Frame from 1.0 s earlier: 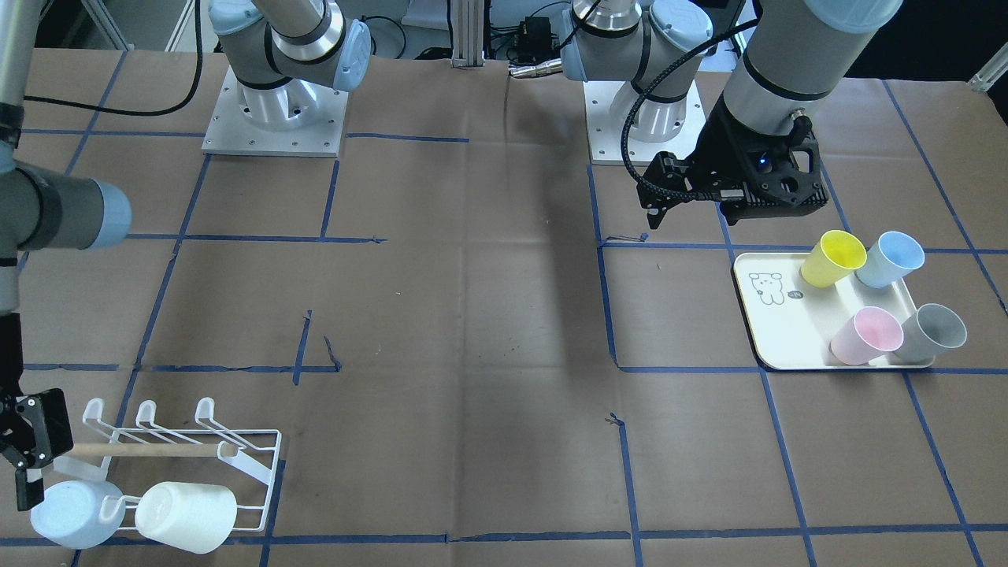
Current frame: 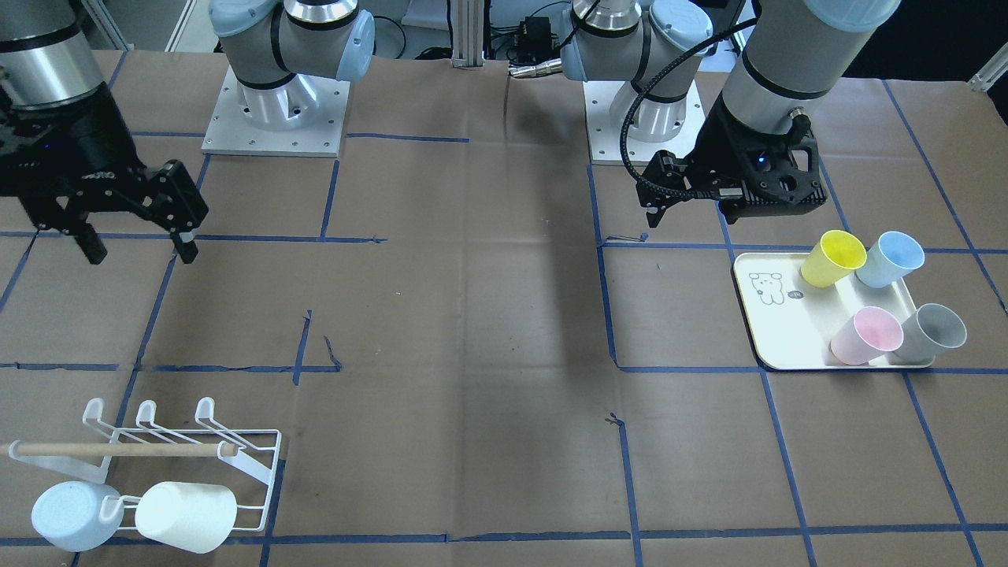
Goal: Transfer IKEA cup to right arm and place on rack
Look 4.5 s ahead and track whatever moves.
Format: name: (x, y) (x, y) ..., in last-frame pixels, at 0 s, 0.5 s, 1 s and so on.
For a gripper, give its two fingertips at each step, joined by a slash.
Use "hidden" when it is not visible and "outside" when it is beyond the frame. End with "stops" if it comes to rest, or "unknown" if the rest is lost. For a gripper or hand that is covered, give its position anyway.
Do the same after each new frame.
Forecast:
robot's right gripper: (188, 262)/(104, 262) (255, 204)/(174, 205) (281, 185)/(199, 185) (285, 191)/(204, 191) (285, 192)/(204, 192) (286, 192)/(205, 192) stops

